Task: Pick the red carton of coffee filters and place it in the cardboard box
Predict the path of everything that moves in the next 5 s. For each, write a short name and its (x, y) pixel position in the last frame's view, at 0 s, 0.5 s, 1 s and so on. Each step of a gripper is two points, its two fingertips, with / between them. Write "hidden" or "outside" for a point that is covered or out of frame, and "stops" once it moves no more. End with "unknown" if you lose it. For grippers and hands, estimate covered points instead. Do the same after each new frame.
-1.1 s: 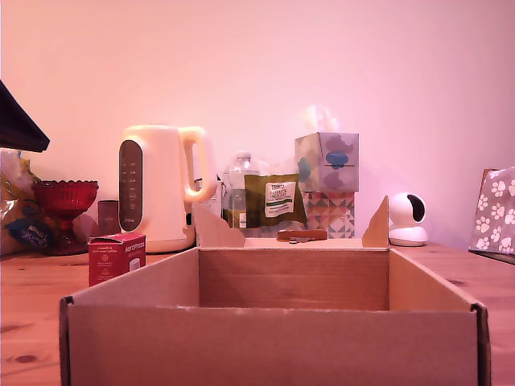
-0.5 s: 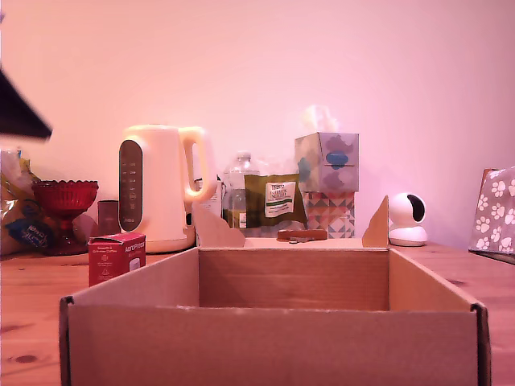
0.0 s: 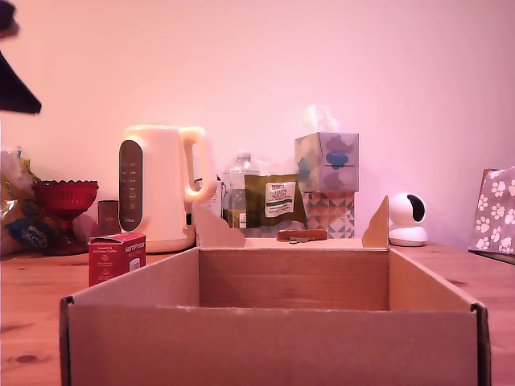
red AeroPress coffee filter carton: (117, 263) (117, 263) (117, 263) (117, 263) (118, 263) (114, 227) (126, 163) (179, 141) (258, 139) (270, 199) (263, 273)
black robot gripper: (40, 108)/(35, 110) (78, 150)/(63, 149) (109, 206)/(73, 206) (140, 217)/(92, 218) (147, 244)/(103, 244) (129, 226)/(96, 226) (135, 161)/(104, 163) (179, 137)/(151, 142) (262, 133)/(234, 141) (284, 170)/(249, 178) (288, 215)/(245, 223)

